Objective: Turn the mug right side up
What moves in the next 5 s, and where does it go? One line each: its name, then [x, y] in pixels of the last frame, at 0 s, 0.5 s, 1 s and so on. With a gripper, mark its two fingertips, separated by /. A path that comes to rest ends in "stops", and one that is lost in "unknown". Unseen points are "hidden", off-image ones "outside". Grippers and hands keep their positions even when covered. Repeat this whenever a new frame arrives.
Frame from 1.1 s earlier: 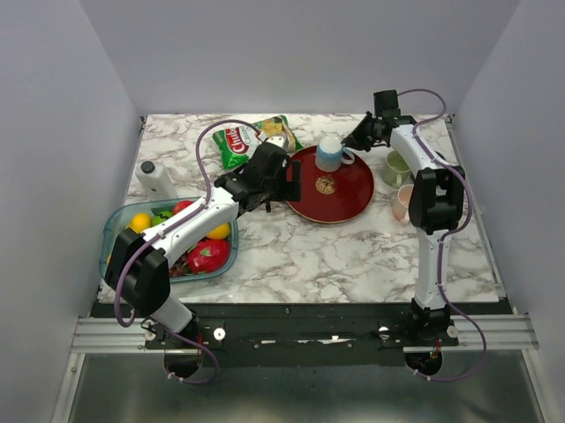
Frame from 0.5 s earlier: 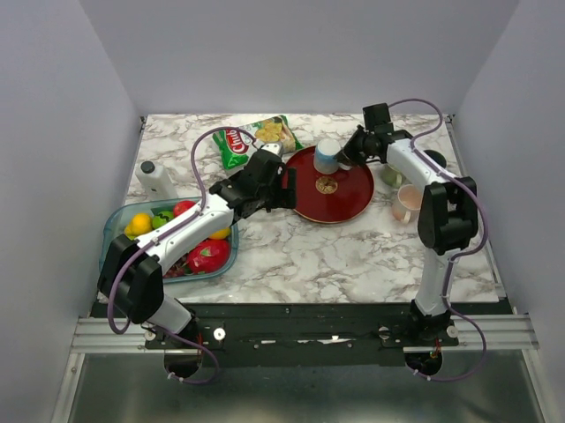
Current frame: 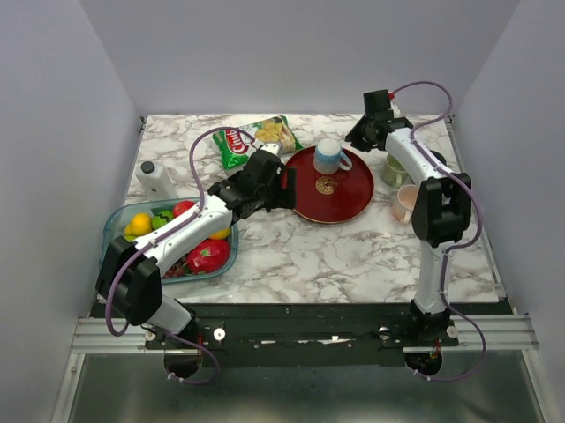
blue and white mug: [328, 157] [327, 158] [325, 160] [324, 160] [323, 159] [320, 158] [317, 162] [309, 167] [305, 171] [312, 170] [320, 172]
robot's left gripper: [269, 196]/[295, 198] [269, 196]/[295, 198] [267, 200]/[294, 202] [266, 199]/[293, 200] [266, 198]/[293, 200] [266, 198]/[293, 200] [266, 199]/[293, 201] [271, 211]/[296, 213] [292, 205]/[307, 210] [317, 203]/[322, 207] [337, 208]/[338, 209]
robot's right gripper: [346, 141]/[351, 145] [344, 156]/[346, 158] [343, 166]/[355, 172] [332, 162]/[353, 159] [325, 169]/[338, 164] [326, 164]/[329, 162] [326, 166]/[329, 165] [315, 177]/[317, 177] [316, 181]/[317, 181] [325, 189]/[324, 190] [331, 192]/[330, 192]

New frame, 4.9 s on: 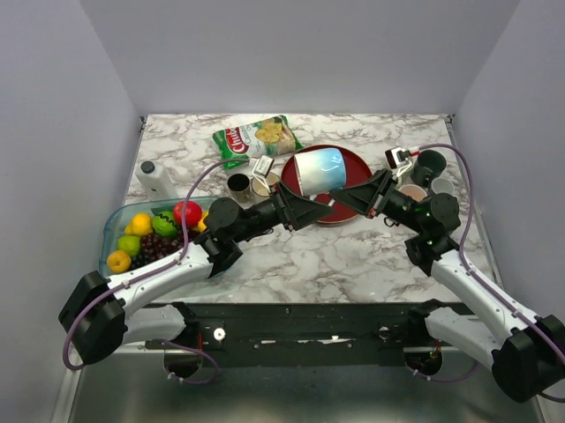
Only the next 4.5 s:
blue and white mug: [320, 172] [324, 172] [304, 176] [266, 203] hidden hidden hidden hidden hidden [257, 226]
robot's left gripper: [333, 207]/[334, 208] [339, 207]/[340, 208] [323, 208]/[325, 208] [264, 238]/[268, 238] [255, 255]/[259, 255] [259, 258]/[263, 258] [257, 255]/[266, 255] [248, 245]/[276, 245] [226, 217]/[257, 218] [207, 209]/[239, 211]
robot's right gripper: [331, 192]/[330, 192] [333, 194]/[333, 194] [336, 202]/[337, 199] [344, 212]/[357, 210] [342, 215]/[357, 215] [343, 219]/[359, 220] [344, 221]/[360, 223] [347, 225]/[364, 228] [396, 215]/[421, 220] [417, 212]/[445, 219]

